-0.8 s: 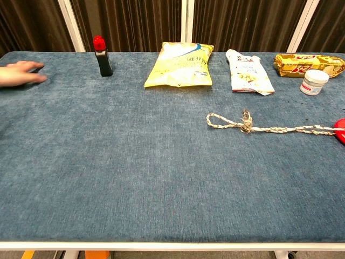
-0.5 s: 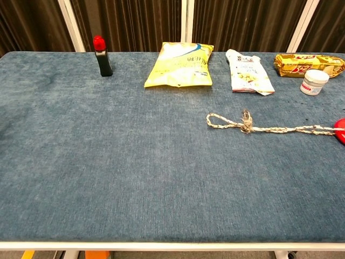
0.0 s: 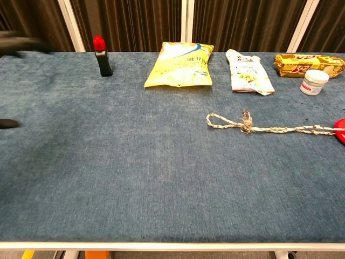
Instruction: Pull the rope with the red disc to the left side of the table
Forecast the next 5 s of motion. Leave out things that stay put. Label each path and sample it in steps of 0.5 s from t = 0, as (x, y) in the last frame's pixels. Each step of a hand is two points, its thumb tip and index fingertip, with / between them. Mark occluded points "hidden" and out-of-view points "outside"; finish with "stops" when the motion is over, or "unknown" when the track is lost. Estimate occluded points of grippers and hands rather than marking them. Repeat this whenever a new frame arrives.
red disc: (343, 131) (343, 131) (343, 131) (343, 131) (343, 131) (343, 131) (343, 131) (343, 131) (340, 133) (240, 125) (116, 117)
knotted beige rope: (267, 128) (267, 128) (267, 128) (267, 128) (267, 128) (267, 128) (268, 129) (269, 129) (260, 125) (157, 101) (43, 91)
robot hand: (19, 124)/(52, 50) (158, 140)/(207, 80) (202, 144)/(244, 98) (212, 136)/(243, 99) (216, 126)/(240, 99) (213, 124)/(234, 103) (215, 125)/(232, 110) (216, 125)/(220, 120) (202, 112)/(203, 109) (91, 73)/(96, 64) outside

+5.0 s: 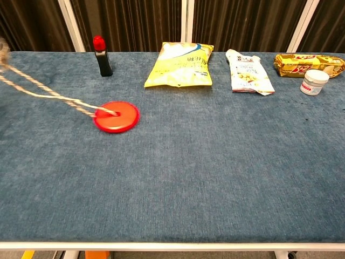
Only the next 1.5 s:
red disc: (116, 117) (93, 116) (88, 115) (88, 115)
knotted beige rope: (43, 91) (35, 94) (46, 84) (53, 107)
robot hand: outside outside (35, 50)/(47, 36) (8, 74)/(29, 19)

